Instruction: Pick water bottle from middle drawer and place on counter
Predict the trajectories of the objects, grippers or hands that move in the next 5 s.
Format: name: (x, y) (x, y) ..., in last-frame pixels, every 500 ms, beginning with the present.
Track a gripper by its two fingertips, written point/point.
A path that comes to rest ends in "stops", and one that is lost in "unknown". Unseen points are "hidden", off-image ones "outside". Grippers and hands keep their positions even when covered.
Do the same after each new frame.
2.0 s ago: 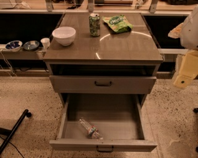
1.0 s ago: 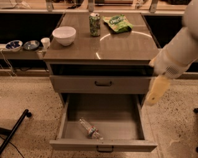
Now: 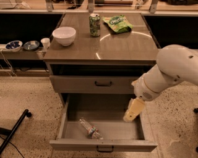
clear plastic water bottle: (91, 129) (91, 129) (91, 129) (91, 129) (91, 129) (91, 129) (91, 129) (91, 129) (91, 128) (91, 127) (93, 125)
robot gripper with yellow fingers: (126, 120)/(132, 84) (113, 132)/(122, 96) (107, 132)/(119, 96) (95, 135)/(110, 101) (87, 138)/(101, 110) (82, 133)/(97, 107) (81, 133)/(95, 108) (82, 132)/(92, 114) (83, 130)/(89, 118) (84, 129)/(88, 119) (85, 127)/(89, 117)

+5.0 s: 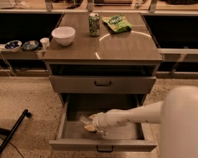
clear plastic water bottle: (93, 125) (92, 110) (93, 101) (96, 95) (103, 73) (104, 56) (104, 49) (99, 41) (101, 33) (106, 33) (112, 38)
robot gripper with yellow fingers: (85, 127)/(89, 117) (84, 114)/(87, 103) (86, 106)/(88, 93) (89, 101)/(91, 87) (94, 79)/(94, 64) (95, 62)/(94, 47) (97, 55)/(95, 43) (92, 47)/(90, 34) (94, 39)/(91, 27) (99, 38)/(98, 26) (105, 42)/(105, 31)

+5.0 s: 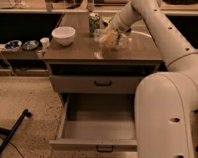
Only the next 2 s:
robot gripper with yellow fingers: (105, 42)/(105, 31) (106, 44)/(107, 33) (106, 47)/(109, 31) (107, 49)/(110, 28) (107, 52)/(111, 25)

